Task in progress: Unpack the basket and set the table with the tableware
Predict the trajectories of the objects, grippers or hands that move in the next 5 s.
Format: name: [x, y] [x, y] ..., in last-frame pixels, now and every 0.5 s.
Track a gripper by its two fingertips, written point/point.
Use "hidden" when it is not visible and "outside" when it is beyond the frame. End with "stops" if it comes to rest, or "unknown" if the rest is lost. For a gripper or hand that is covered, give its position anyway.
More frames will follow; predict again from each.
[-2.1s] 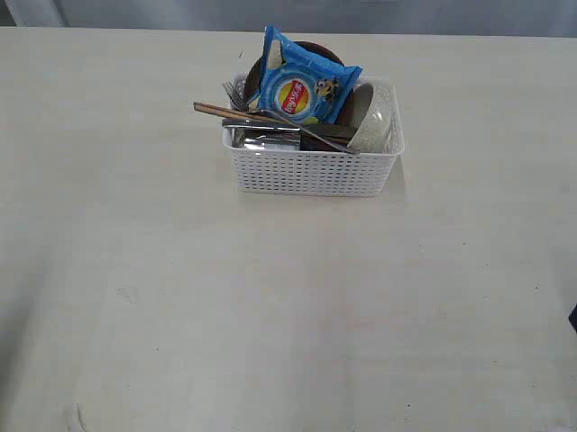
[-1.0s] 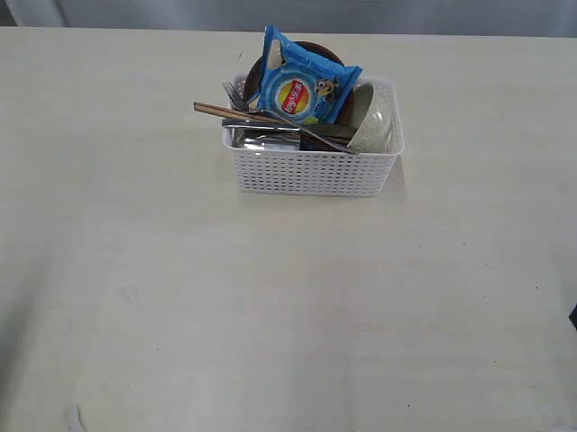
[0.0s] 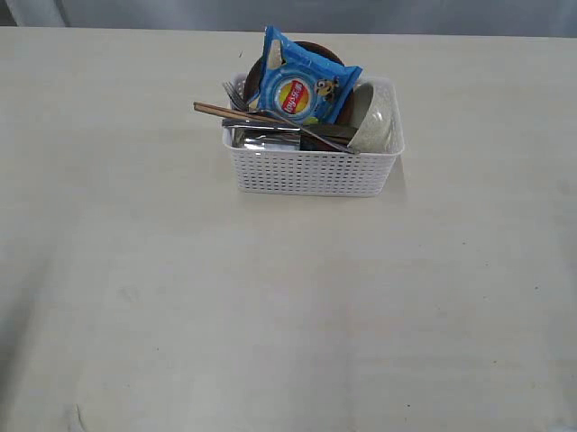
metal fork: [287, 120] [287, 120] [287, 120] [287, 120] [287, 120] [287, 120] [287, 120] [287, 120] [287, 120] [290, 121] [298, 109]
robot's right gripper: outside outside outside [491, 166]/[491, 166] [438, 154]/[438, 154] [359, 77]/[359, 77] [293, 104]/[318, 93] [277, 126]/[302, 112] [275, 133]/[298, 120] [287, 136]/[292, 133] [293, 122]/[293, 122]

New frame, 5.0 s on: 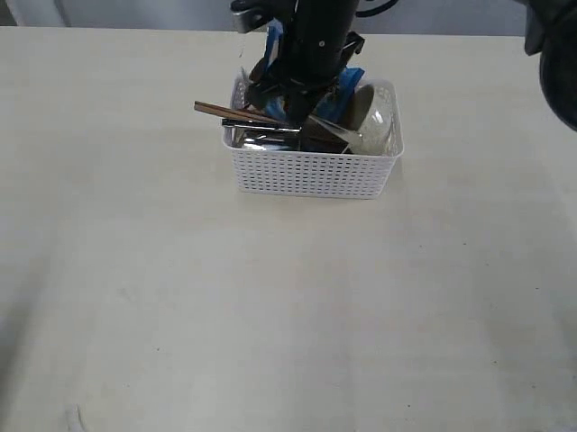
metal fork: [298, 109] [276, 85] [232, 90] [204, 183] [186, 260] [200, 272] [197, 268] [213, 261] [219, 261] stops
robot's right gripper: [293, 122]/[293, 122] [265, 97]/[266, 96] [223, 100]/[224, 99] [186, 216]/[187, 216] [186, 260]/[188, 260] [211, 277]/[212, 277] [206, 268]/[207, 268] [223, 258]/[224, 258] [219, 265]/[237, 263] [194, 262]/[229, 259] [160, 226]/[202, 221]

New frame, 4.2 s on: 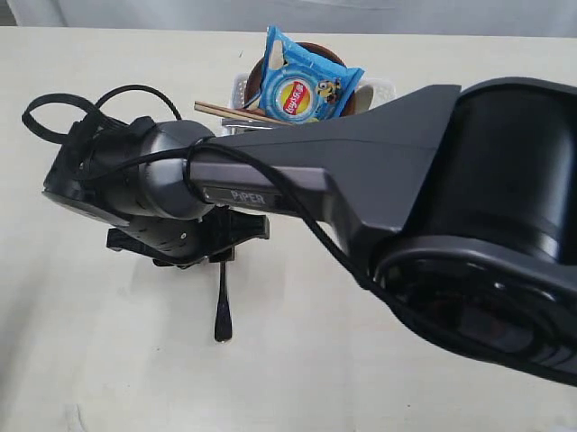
robot's right gripper: [197, 263]/[232, 260] [182, 258]/[219, 256] [177, 199]/[187, 195] [253, 92]/[253, 92] [339, 92]/[339, 92] [324, 91]/[324, 91] [292, 123]/[292, 123] [285, 122]/[286, 120] [273, 126]/[285, 99] [268, 129]/[279, 101] [269, 130]/[280, 103]

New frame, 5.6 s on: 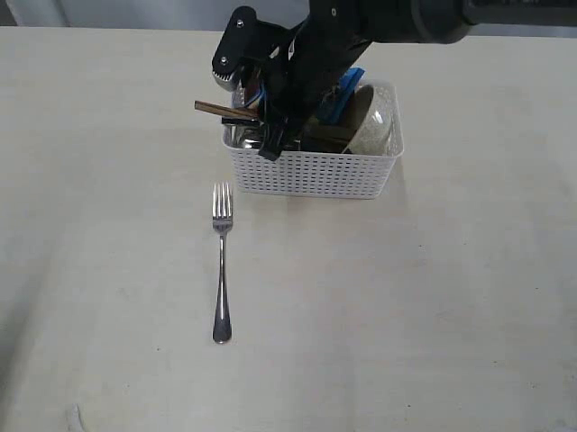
metal table knife: [294, 128] [292, 124] [298, 132] [296, 125] [296, 107] [299, 90] [303, 77] [307, 65] [358, 42] [465, 54] [529, 142]
wooden chopstick: [271, 124] [271, 120] [273, 120] [273, 112] [271, 93] [273, 74] [278, 60] [284, 46] [348, 26] [462, 37] [521, 112]
wooden chopstick: [272, 121] [272, 117] [274, 116] [274, 108] [273, 90] [276, 71] [282, 56] [288, 42] [352, 24] [467, 35] [526, 110]
robot's right gripper: [268, 138]/[278, 111] [264, 132]/[275, 105] [270, 131]/[275, 120] [274, 121]/[278, 109] [268, 92]/[274, 80] [267, 90]/[272, 78] [231, 56]/[236, 43] [259, 41]/[266, 27] [310, 3]/outside [424, 5]/outside [507, 92]/[521, 87]

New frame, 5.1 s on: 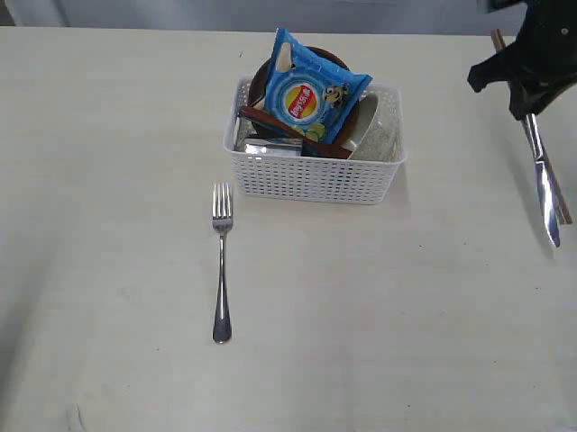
metal table knife: [539, 163] [530, 184] [522, 205] [515, 222] [515, 222] [515, 222] [515, 222] [510, 224] [504, 226] [506, 220] [509, 208]
wooden chopstick: [529, 130] [521, 154] [514, 178] [508, 198] [508, 198] [508, 198] [508, 198] [509, 197] [512, 196] [512, 196] [507, 196]
wooden chopstick: [535, 128] [527, 153] [520, 177] [514, 197] [513, 197] [512, 196] [511, 196] [523, 192] [540, 186] [546, 180] [545, 176]
robot's right gripper: [514, 110]/[528, 106] [497, 175]/[509, 172] [489, 186]/[500, 183] [479, 186]/[507, 180] [490, 167]/[520, 163] [489, 221]/[516, 218] [495, 216]/[522, 213] [491, 222]/[518, 218] [494, 222]/[504, 220] [493, 207]/[502, 204] [501, 212]/[507, 205]

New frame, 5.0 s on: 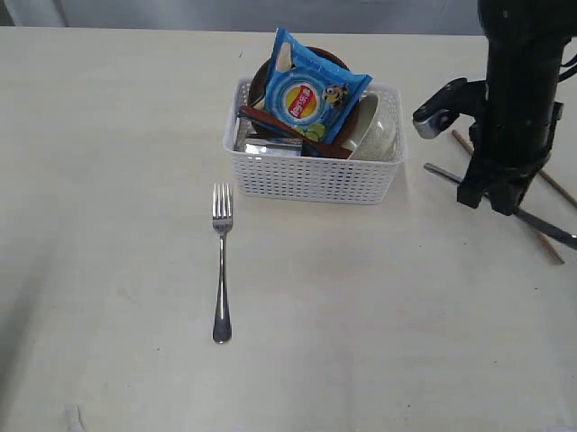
metal table knife: [509, 208] [500, 242] [460, 241] [443, 250] [426, 258] [417, 257] stops
robot's right gripper: [501, 212]/[507, 205] [499, 247]/[500, 239] [465, 250]/[459, 241] [430, 249]/[422, 242] [430, 266]/[422, 259] [428, 269]/[411, 246] [428, 250]/[413, 212] [437, 250]/[437, 250] [420, 225]/[420, 225] [448, 218]/[448, 218] [476, 224]/[476, 224]

